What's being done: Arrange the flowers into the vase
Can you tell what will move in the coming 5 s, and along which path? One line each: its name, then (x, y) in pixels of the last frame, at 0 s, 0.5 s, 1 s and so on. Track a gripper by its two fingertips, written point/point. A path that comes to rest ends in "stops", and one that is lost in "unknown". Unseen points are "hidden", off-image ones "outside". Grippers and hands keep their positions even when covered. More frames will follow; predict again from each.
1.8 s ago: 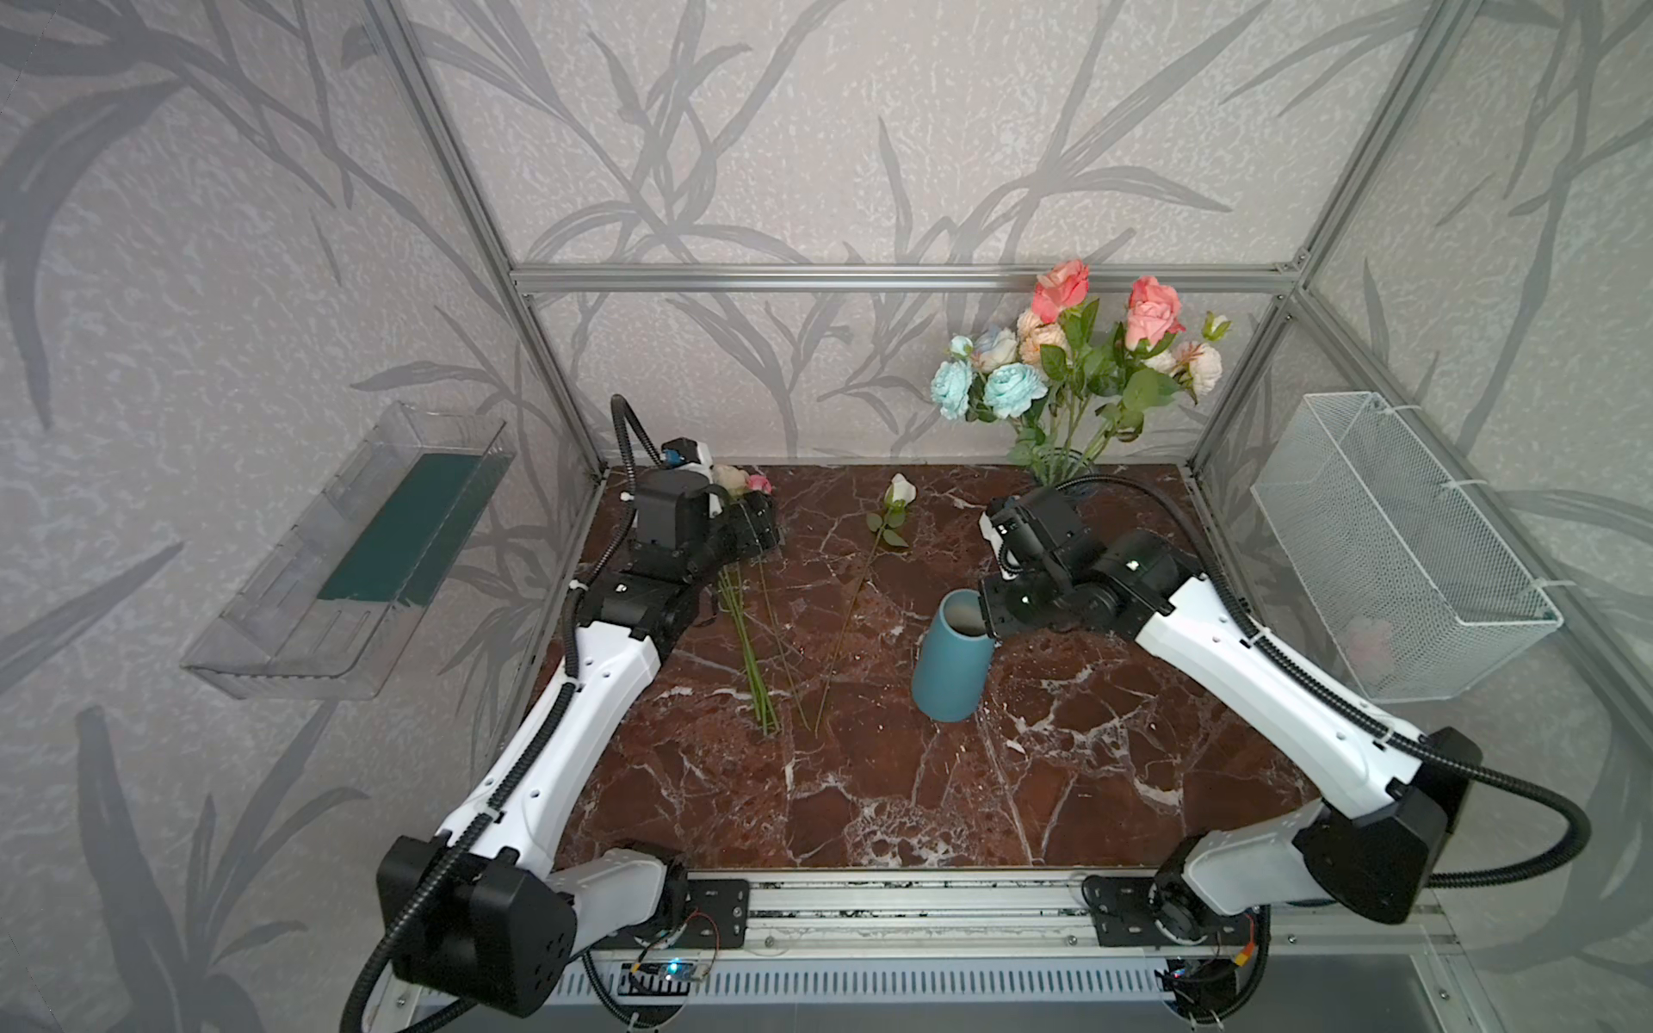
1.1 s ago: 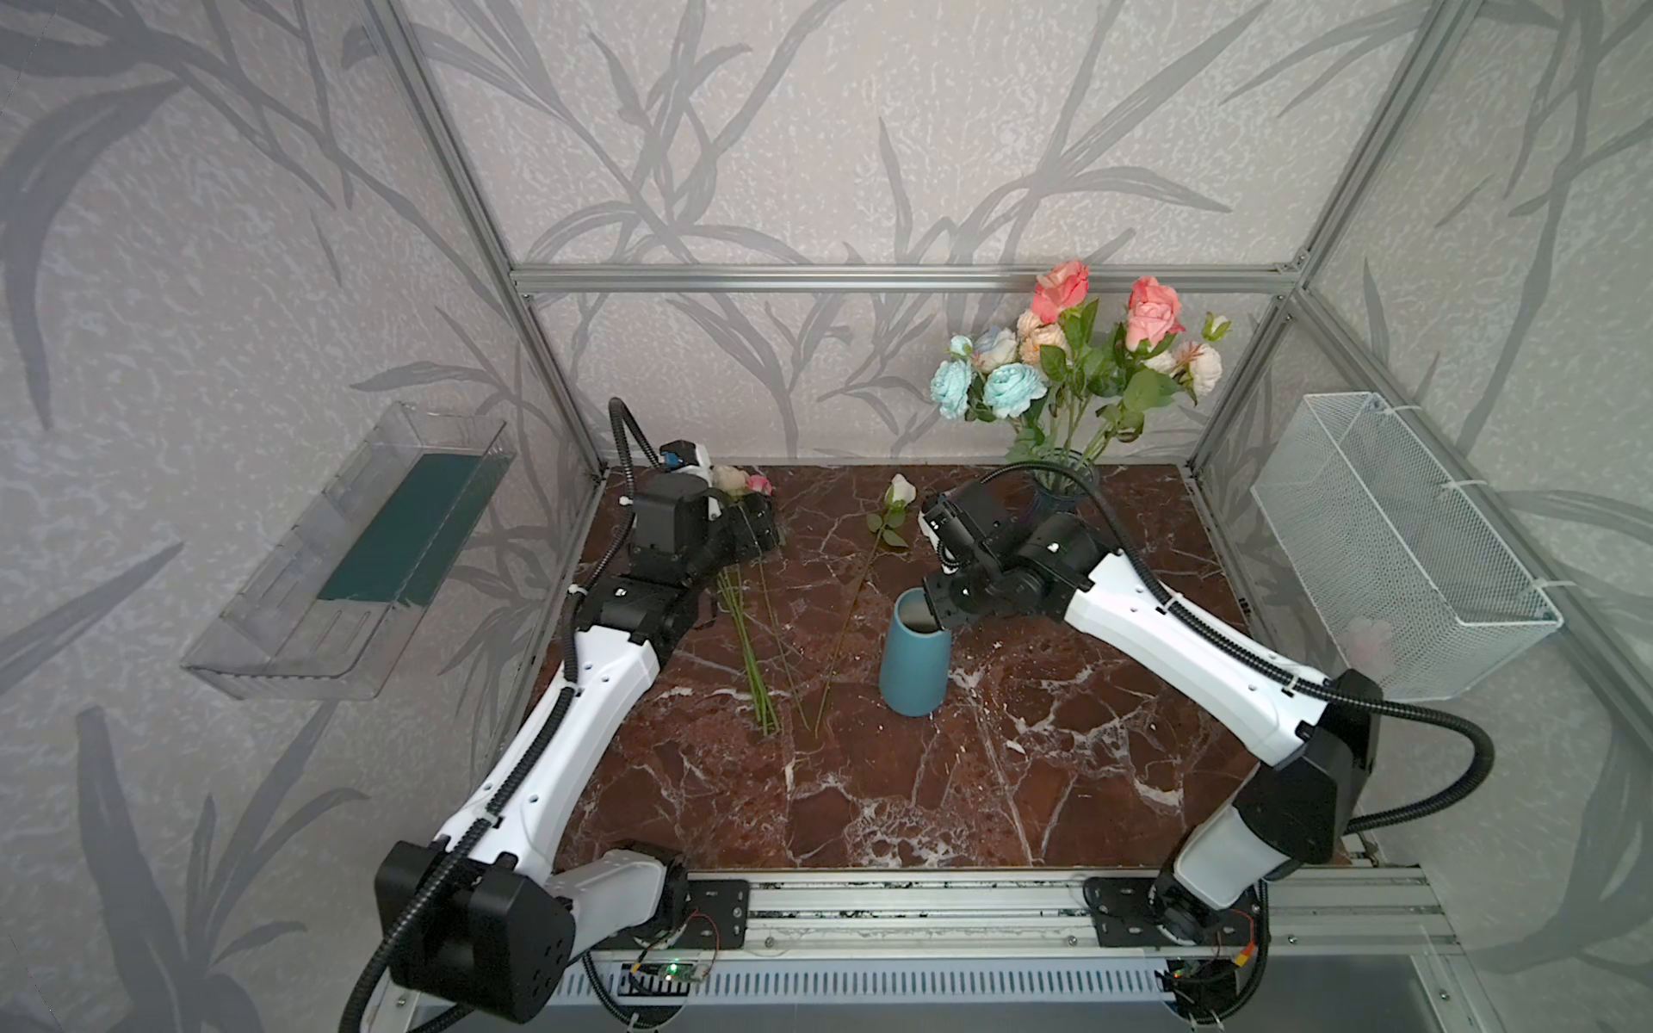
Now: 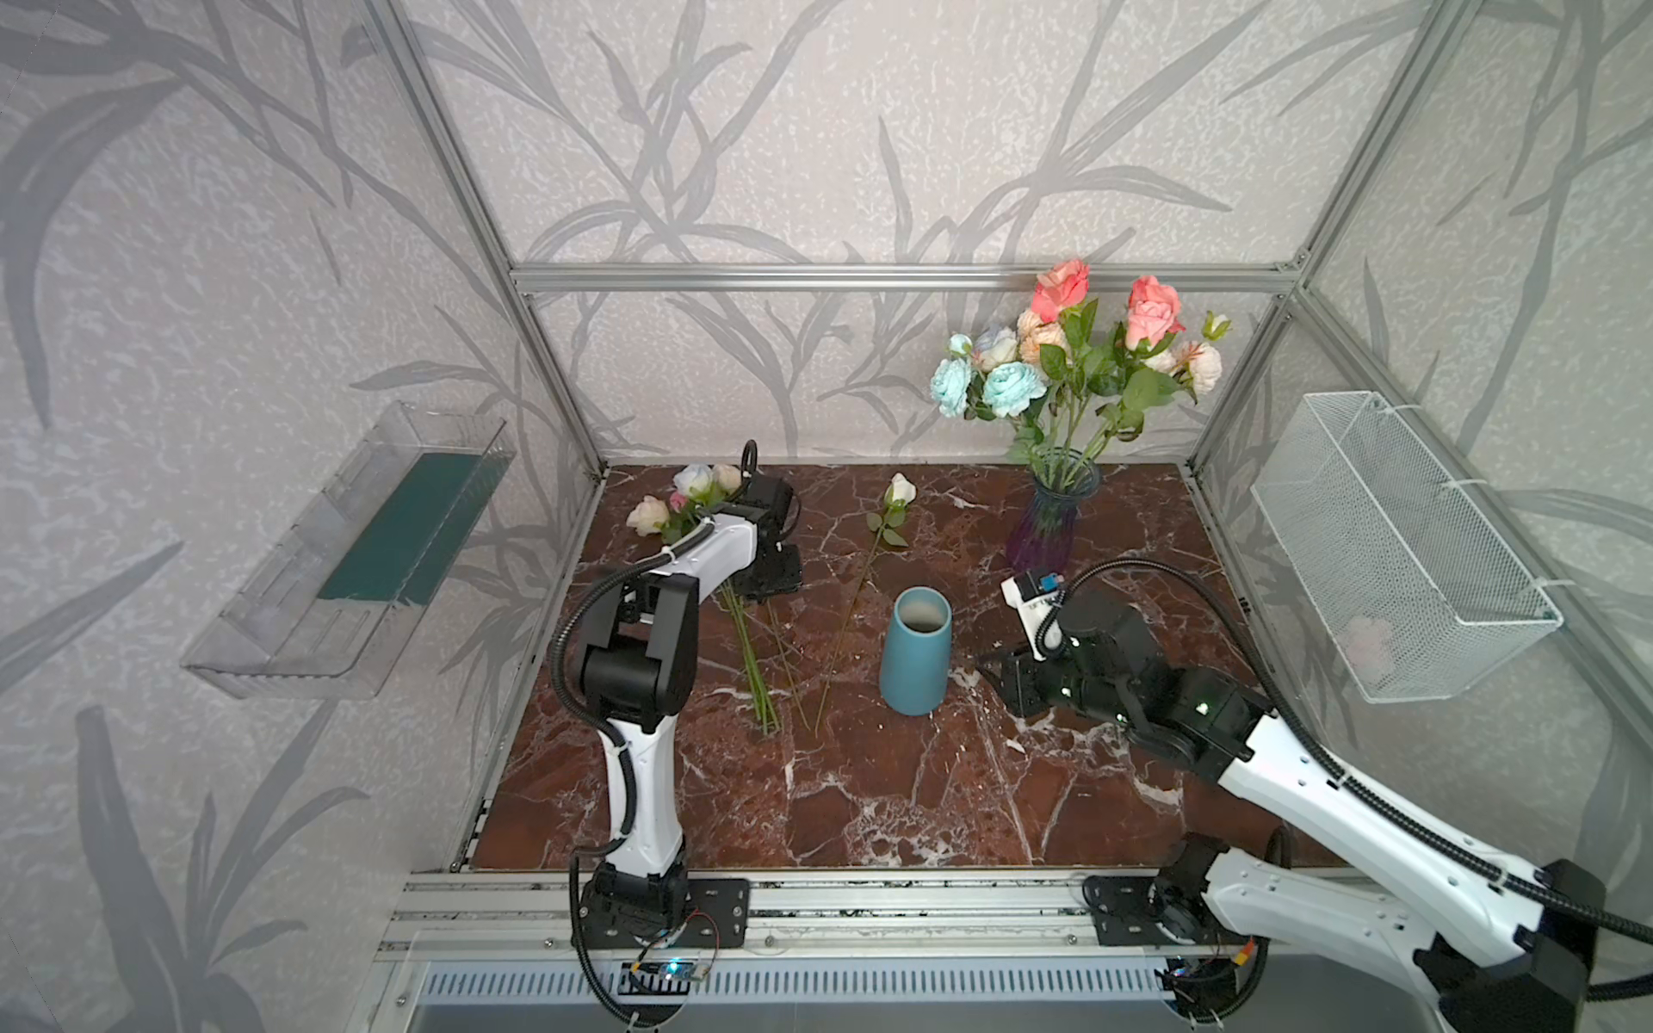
pink rose: (759, 573) (759, 573) (772, 509) (799, 460) (868, 439) (869, 432) (877, 422) (966, 354) (965, 411) (942, 485) (902, 509)
robot's left gripper: (770, 590)/(789, 587) (774, 605)/(778, 605) (777, 549)/(777, 549) (790, 514)/(790, 514) (858, 536)/(858, 536) (860, 537)/(860, 537) (803, 520)/(846, 539) (732, 504)/(783, 508) stops
robot's right gripper: (973, 656)/(991, 650) (981, 660)/(996, 655) (984, 642)/(998, 637) (961, 593)/(978, 586) (862, 507)/(884, 492) (835, 504)/(836, 503) (846, 494)/(848, 493) (920, 436)/(922, 435) (931, 464)/(932, 463) (915, 518)/(923, 515) (918, 531)/(937, 524)

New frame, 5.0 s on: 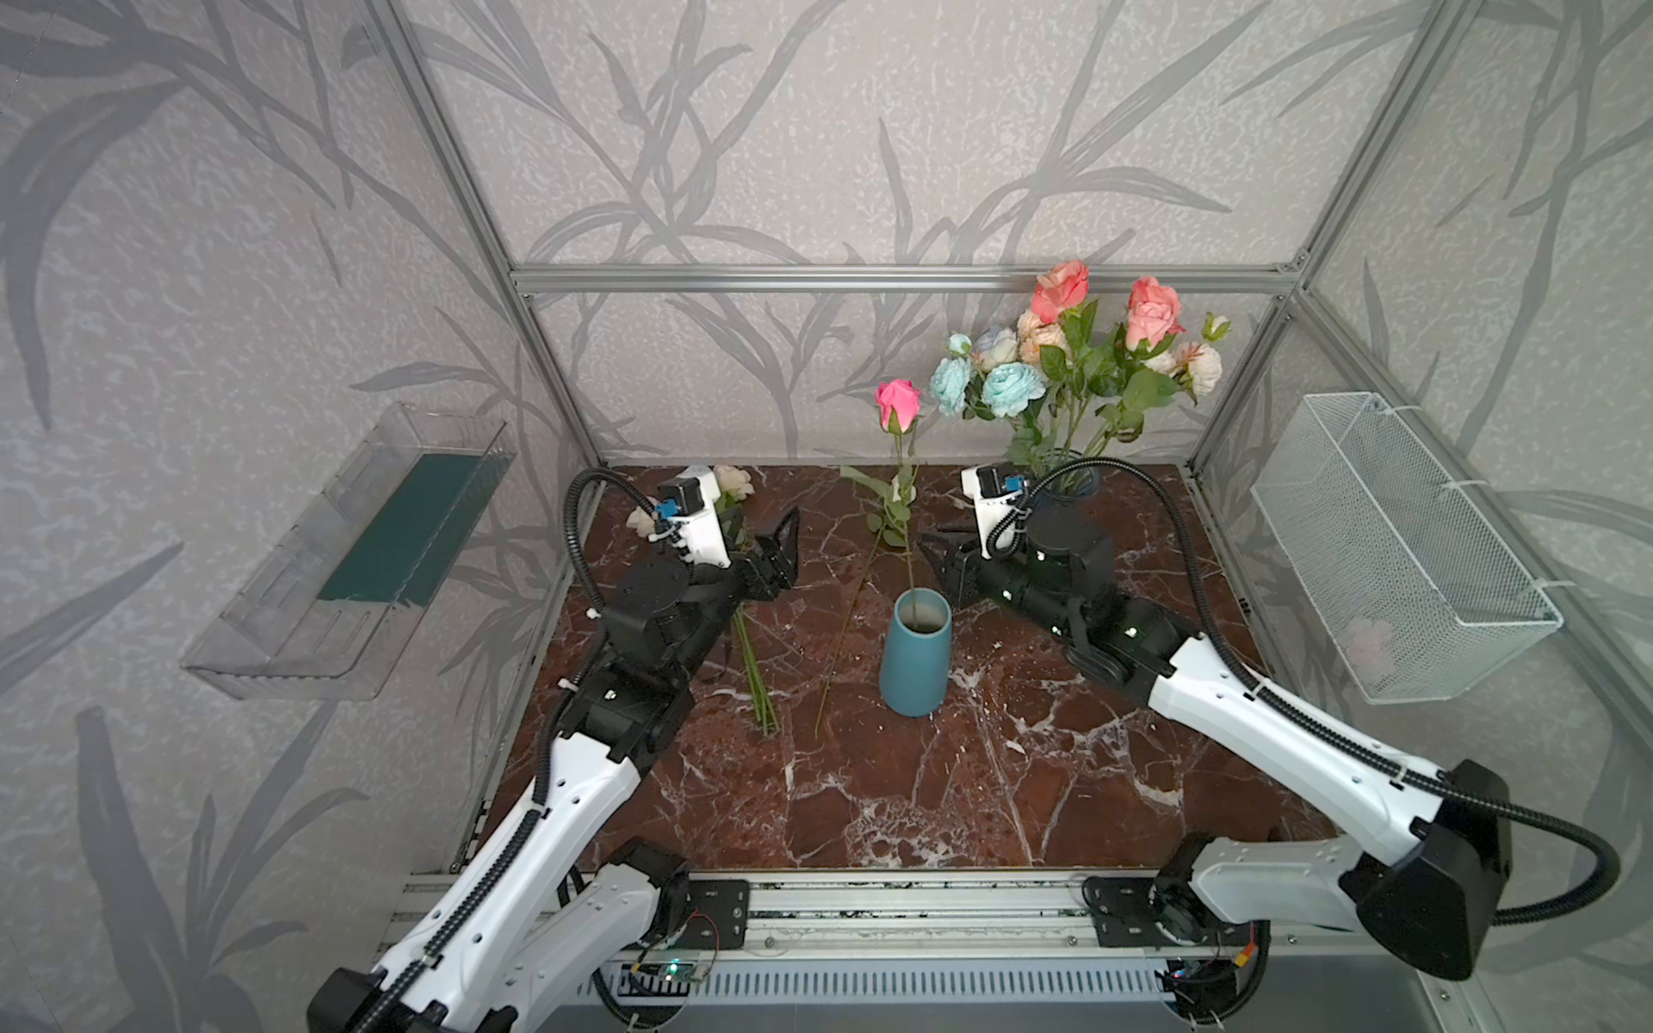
pink rose: (718, 584) (718, 584) (718, 584) (718, 584) (718, 584) (716, 569) (708, 511) (749, 434) (873, 467) (894, 483) (890, 475)
robot's left gripper: (743, 508)/(794, 509) (729, 516)/(771, 500) (727, 572)/(731, 568) (728, 592)/(733, 588) (728, 598)/(731, 596) (729, 583)/(729, 583) (737, 526)/(737, 526) (776, 502)/(776, 502) (877, 551)/(877, 552) (895, 568)/(895, 568) (890, 565)/(890, 565)
robot's right gripper: (917, 529)/(935, 523) (985, 570)/(1003, 563) (1004, 605)/(1022, 599) (1017, 617)/(1035, 611) (1015, 618)/(1034, 612) (1015, 619)/(1034, 613) (1012, 617)/(1031, 612) (999, 578)/(1017, 570) (913, 578)/(930, 561) (883, 530)/(905, 512) (872, 516)/(873, 515)

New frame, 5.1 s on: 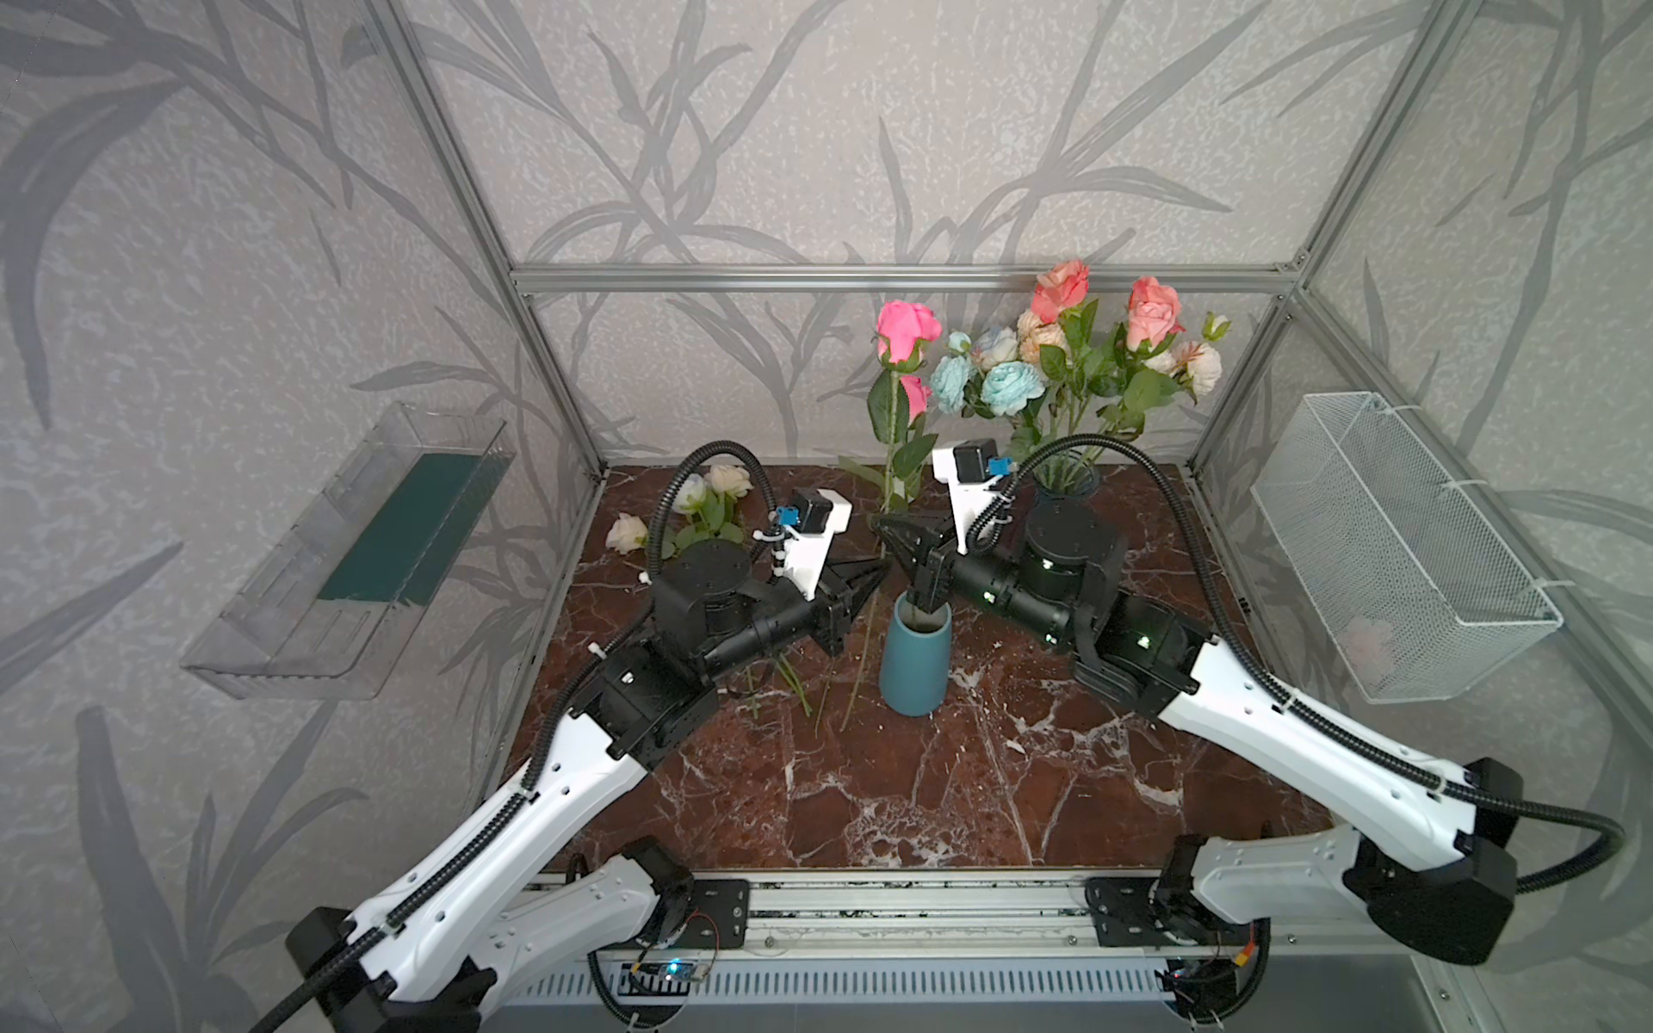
pink rose: (888, 473) (935, 432) (1006, 374) (975, 442) (943, 506) stops
pale blue-white rose: (728, 573) (728, 573) (728, 573) (728, 573) (728, 573) (728, 573) (728, 573) (728, 573) (733, 575) (739, 571) (746, 523)
robot's left gripper: (885, 561)/(891, 566) (812, 540)/(851, 560) (719, 522)/(770, 523) (725, 520)/(776, 520) (740, 522)/(792, 523) (728, 516)/(774, 504) (715, 568)/(735, 556) (736, 597)/(753, 589) (751, 593)/(758, 590) (755, 589)/(755, 589) (757, 532)/(757, 532)
robot's right gripper: (871, 515)/(872, 514) (907, 484)/(908, 483) (986, 424)/(986, 423) (949, 492)/(950, 492) (939, 534)/(960, 528) (1021, 582)/(1043, 575) (1031, 633)/(1053, 627) (1035, 644)/(1056, 638) stops

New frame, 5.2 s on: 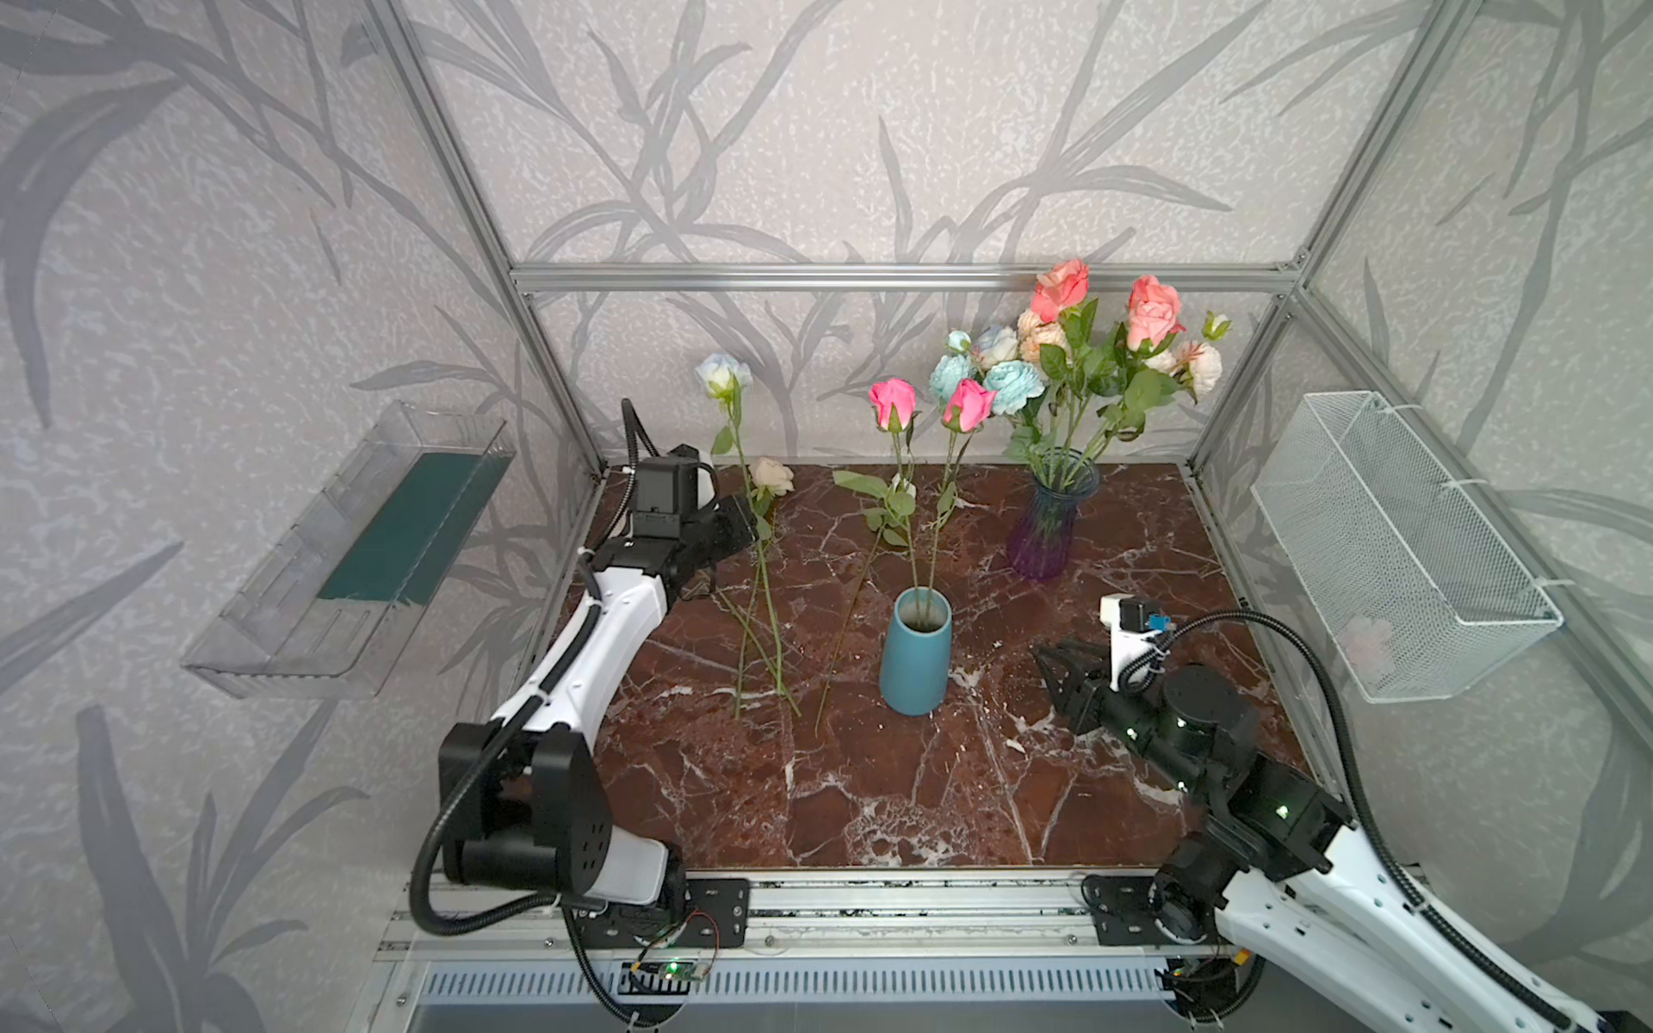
pale blue-white rose: (749, 501) (796, 454) (857, 446) (908, 475) (926, 469) (967, 455) (1001, 407) (980, 425) (939, 480) (930, 493) (930, 493)
robot's left gripper: (757, 519)/(757, 519) (808, 499)/(808, 499) (845, 528)/(845, 528) (883, 562)/(883, 562) (848, 535)/(880, 560) (695, 518)/(754, 511) (650, 528)/(709, 507) (644, 528)/(697, 503) (653, 530)/(705, 505) (664, 534)/(715, 510) (711, 523)/(758, 506)
robot's right gripper: (1034, 643)/(1054, 638) (1016, 609)/(1030, 602) (933, 550)/(949, 534) (869, 527)/(879, 518) (893, 509)/(895, 507) (935, 508)/(937, 507) (971, 453)/(972, 452) (963, 457)/(965, 456) (932, 513)/(943, 508) (983, 539)/(1001, 529) (1022, 593)/(1044, 584)

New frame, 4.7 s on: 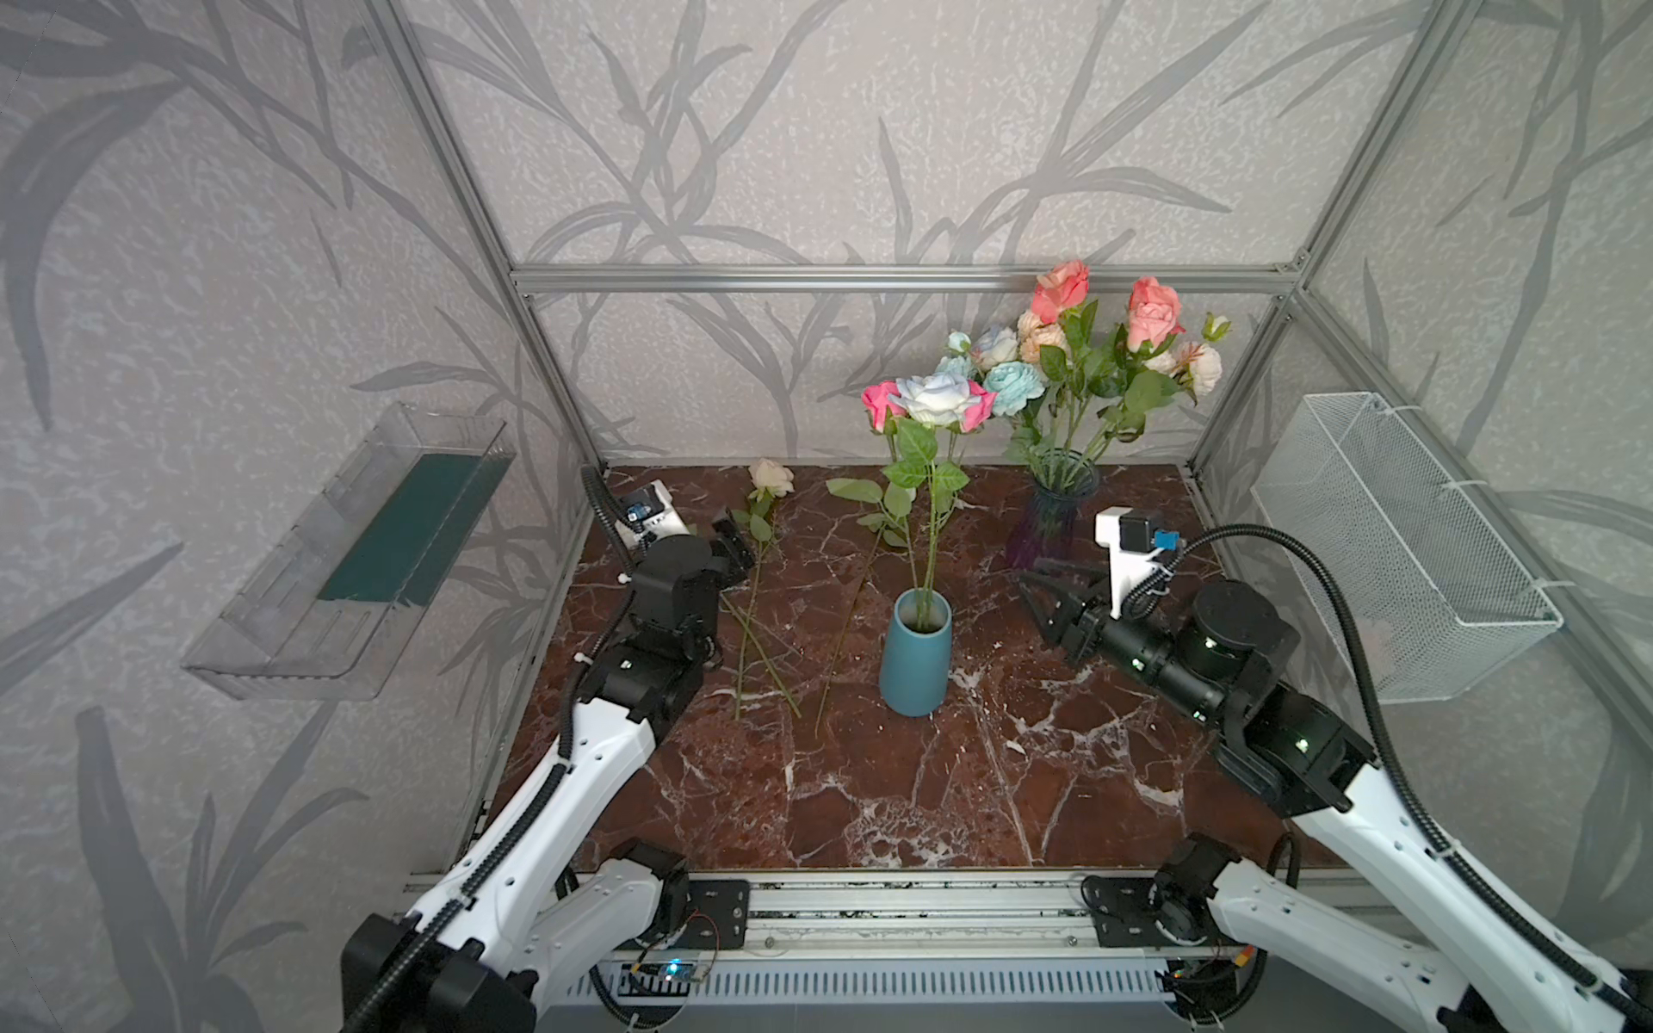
cream rose with broad leaves: (697, 584) (697, 584) (697, 584) (697, 584) (697, 584) (697, 584) (698, 583) (700, 581) (698, 535) (724, 448) (811, 424)
robot's left gripper: (675, 533)/(725, 510) (722, 537)/(761, 522) (741, 586)/(765, 578) (717, 612)/(738, 601) (728, 615)/(740, 608) (728, 607)/(737, 601) (731, 607)/(738, 602) (735, 607)/(735, 606) (734, 557)/(734, 557) (780, 508)/(780, 508) (857, 543)/(857, 543)
robot's right gripper: (1012, 568)/(1031, 557) (1020, 601)/(1042, 592) (1019, 611)/(1041, 602) (1016, 618)/(1038, 610) (1015, 617)/(1037, 609) (1019, 617)/(1042, 610) (1018, 617)/(1041, 610) (1014, 615)/(1036, 607) (1017, 611)/(1039, 603) (1015, 589)/(1036, 581) (968, 523)/(984, 510)

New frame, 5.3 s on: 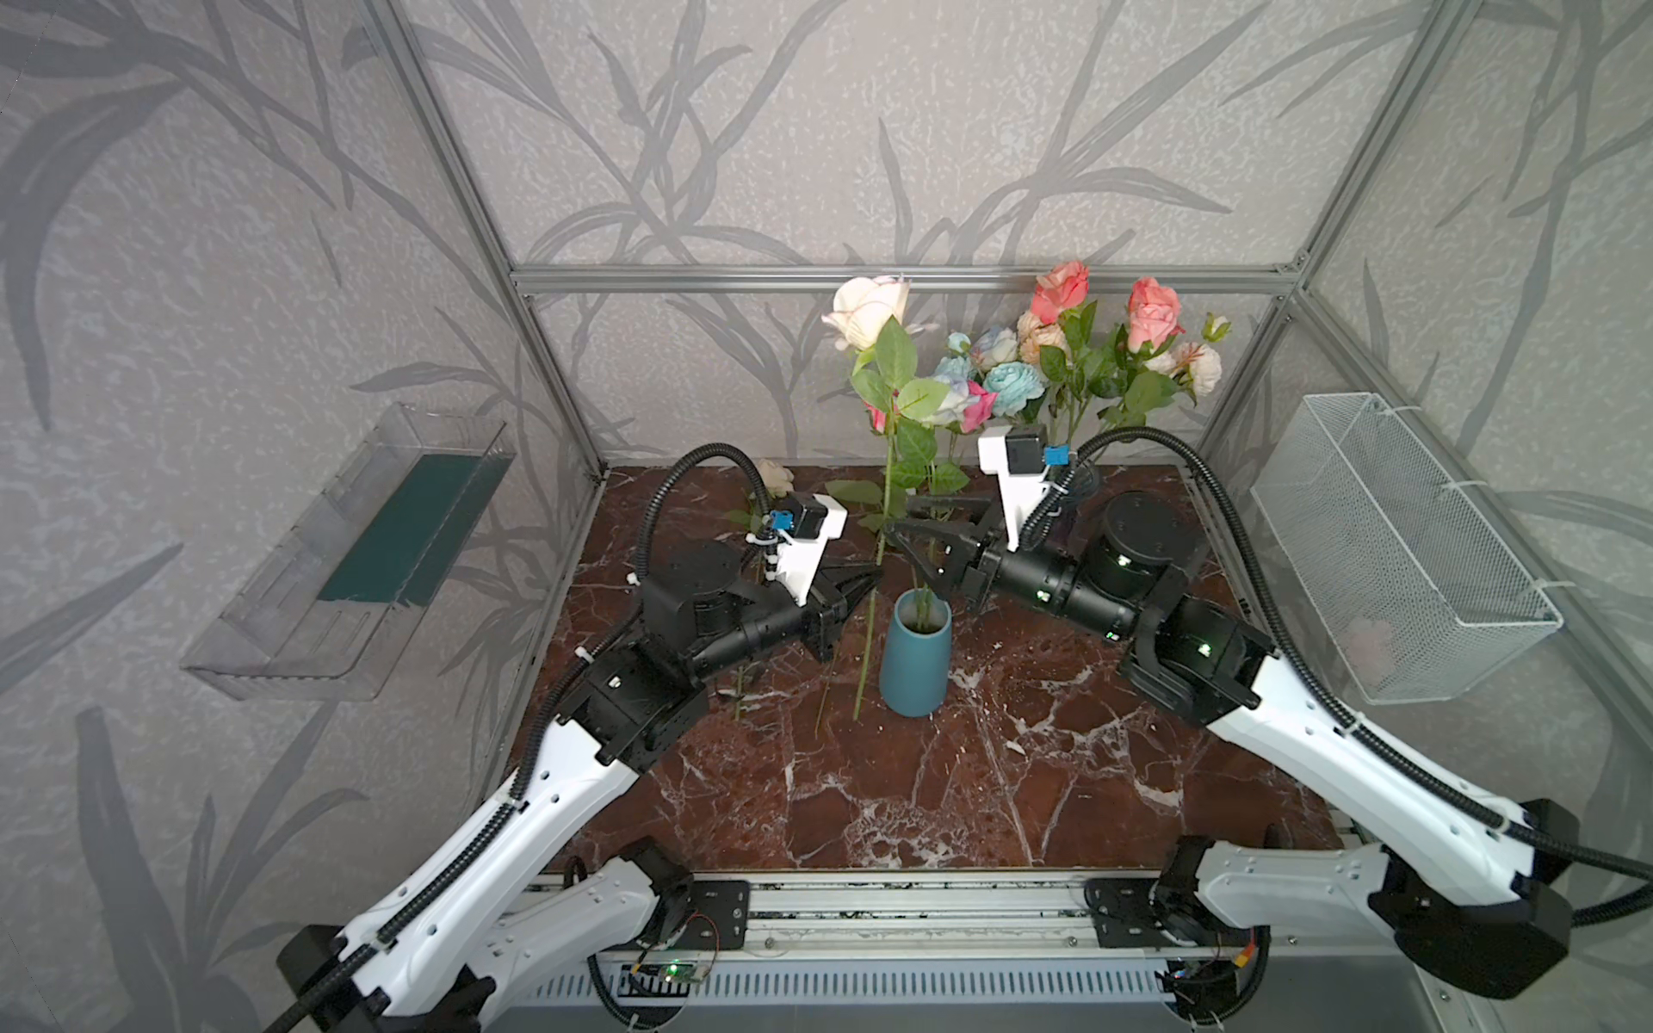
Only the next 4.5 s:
cream rose with broad leaves: (881, 442) (883, 445) (885, 448) (909, 437) (979, 387) (1003, 386) (981, 446) (967, 496) stops
robot's left gripper: (882, 570)/(882, 570) (893, 579)/(893, 579) (891, 579)/(891, 579) (827, 541)/(871, 570) (681, 518)/(742, 509) (670, 520)/(730, 507) (682, 523)/(741, 513) (689, 521)/(747, 511) (706, 518)/(755, 508) (720, 584)/(757, 578)
robot's right gripper: (887, 515)/(905, 496) (879, 501)/(889, 494) (884, 503)/(886, 502) (895, 502)/(897, 501) (961, 456)/(963, 455) (1018, 410)/(1020, 409) (960, 514)/(968, 512) (965, 532)/(984, 526) (1030, 578)/(1053, 569) (1043, 617)/(1067, 609)

